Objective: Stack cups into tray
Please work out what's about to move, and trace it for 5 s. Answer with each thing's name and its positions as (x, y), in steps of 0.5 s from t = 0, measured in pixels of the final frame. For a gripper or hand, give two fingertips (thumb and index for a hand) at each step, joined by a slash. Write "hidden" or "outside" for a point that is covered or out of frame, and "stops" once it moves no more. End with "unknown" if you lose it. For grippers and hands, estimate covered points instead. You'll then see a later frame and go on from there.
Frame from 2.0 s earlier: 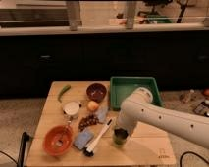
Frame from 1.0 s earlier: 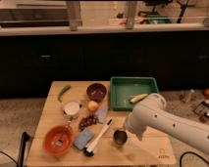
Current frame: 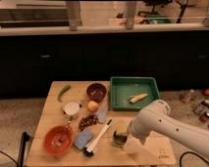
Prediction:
green metal cup: (120, 138) (120, 138) (120, 138) (122, 137) (124, 136) (126, 136) (127, 135) (126, 131) (124, 127) (123, 123) (121, 119)
robot's right gripper: (140, 142)/(117, 134) (141, 144)/(118, 136) (140, 143)/(118, 136) (137, 144)/(117, 137) (131, 142)/(124, 140) (130, 140)/(128, 140) (132, 139)/(130, 138) (131, 133)/(129, 133) (130, 130)/(128, 129) (128, 126)/(126, 125) (126, 122)/(125, 121)

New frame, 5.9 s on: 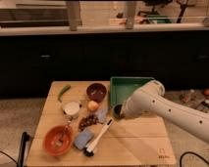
green metal cup: (119, 111) (116, 109) (114, 107) (111, 105) (110, 103) (115, 98) (121, 94) (124, 91) (123, 92) (122, 93) (122, 93)
robot's right gripper: (123, 116)/(121, 116) (119, 113)/(118, 113) (117, 111)/(115, 111) (115, 109)/(113, 108) (113, 106)/(111, 106) (120, 102)/(118, 101) (125, 98)/(124, 97) (127, 95)/(126, 95) (126, 97)/(124, 96) (124, 98)/(123, 97) (123, 98)/(122, 97)

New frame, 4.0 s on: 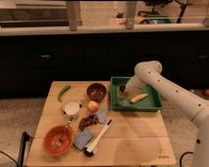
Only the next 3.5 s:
green metal cup: (123, 92) (122, 93) (122, 93) (122, 94) (122, 95) (122, 96) stops
human hand: outside outside outside outside outside (1, 163)/(5, 161) (1, 159)/(5, 157) (1, 150)/(5, 148)
robot's right gripper: (126, 97)/(124, 96) (124, 98)/(123, 97) (123, 98)/(122, 97) (124, 99)/(120, 97) (130, 102)/(117, 94) (133, 102)/(118, 94) (135, 102)/(119, 93) (137, 101)/(120, 92)

